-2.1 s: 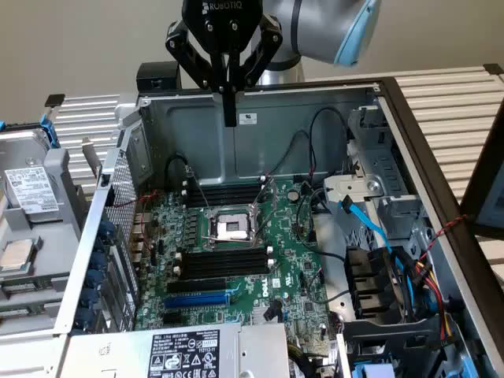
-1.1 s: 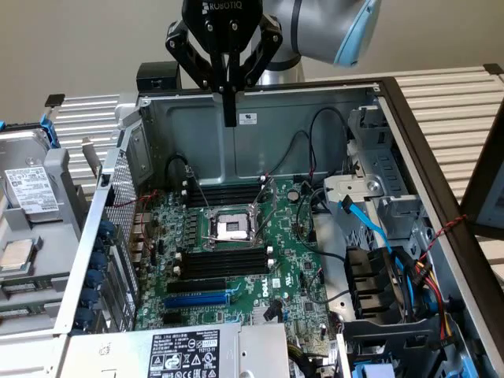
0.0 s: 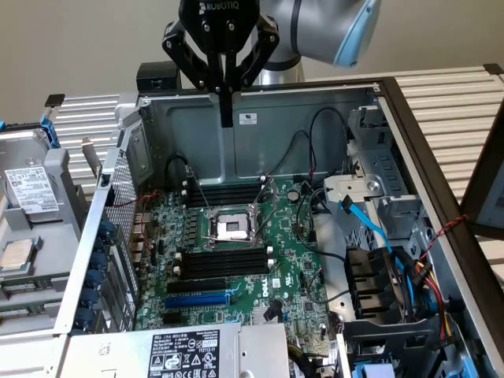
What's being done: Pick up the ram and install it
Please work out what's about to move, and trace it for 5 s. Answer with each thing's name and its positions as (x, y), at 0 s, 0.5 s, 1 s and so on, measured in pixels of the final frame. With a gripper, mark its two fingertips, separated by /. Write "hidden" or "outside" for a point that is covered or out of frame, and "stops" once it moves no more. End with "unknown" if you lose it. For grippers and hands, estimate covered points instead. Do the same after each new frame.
black Robotiq gripper: (224, 127)/(230, 127) (206, 129)/(212, 129) (188, 132)/(194, 131) (170, 137)/(176, 136) (152, 142)/(159, 142) (135, 148)/(141, 147) (117, 154)/(123, 153) (99, 158)/(106, 158) (82, 163)/(88, 162) (65, 169)/(71, 167) (49, 176)/(55, 174)

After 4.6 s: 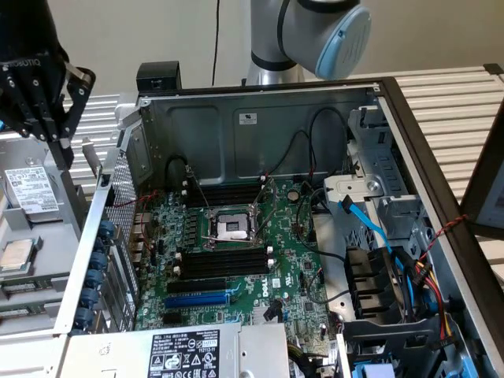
black Robotiq gripper: (61, 170)/(68, 169) (46, 178)/(52, 176) (31, 186)/(37, 184) (17, 195)/(23, 192) (15, 201)/(21, 198) (13, 207)/(19, 204) stops

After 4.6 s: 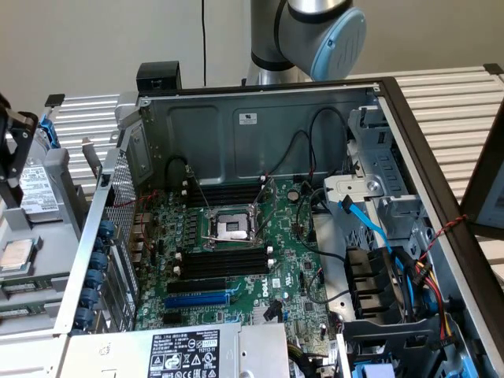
black Robotiq gripper: (12, 208)/(17, 205) (12, 208)/(17, 205) (12, 208)/(17, 205) (12, 208)/(17, 205) (8, 211)/(21, 205) (7, 215)/(24, 206) (8, 219)/(25, 208) (8, 221)/(25, 209) (8, 223)/(26, 209) (8, 225)/(26, 210) (8, 229)/(26, 212)

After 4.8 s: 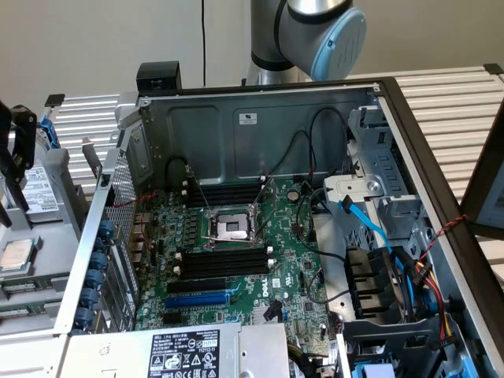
black Robotiq gripper: (8, 227)/(26, 210) (9, 231)/(26, 215) (11, 236)/(27, 219) (12, 240)/(27, 223) (14, 245)/(27, 228) (14, 249)/(27, 232) (14, 254)/(26, 235) (14, 258)/(26, 239) (14, 262)/(25, 243) (14, 266)/(24, 248) (14, 270)/(23, 252)

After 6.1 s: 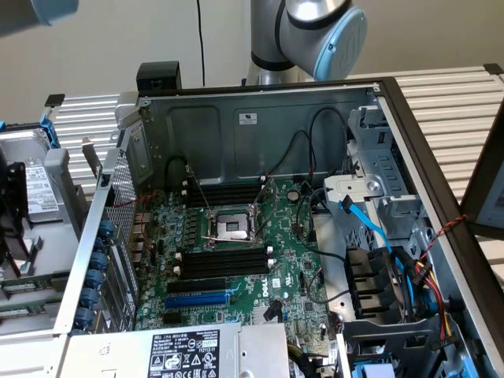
black Robotiq gripper: (16, 277)/(24, 259) (17, 280)/(26, 261) (17, 282)/(26, 264) (17, 285)/(25, 267) (17, 291)/(25, 273) (19, 298)/(26, 279) (22, 304)/(30, 285) (26, 310)/(33, 291) (29, 314)/(35, 295) stops

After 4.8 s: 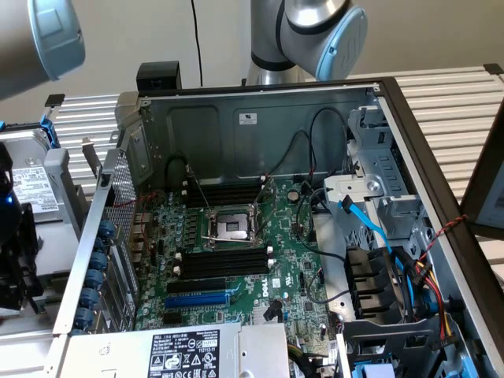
black Robotiq gripper: (31, 314)/(37, 295) (32, 314)/(37, 295) (32, 313)/(38, 295) (32, 313)/(38, 295) (34, 312)/(37, 300) (35, 311)/(37, 304) (35, 310)/(37, 305) (35, 309)/(36, 306) (35, 309)/(36, 306) (35, 309)/(36, 306) (31, 302)/(32, 299)

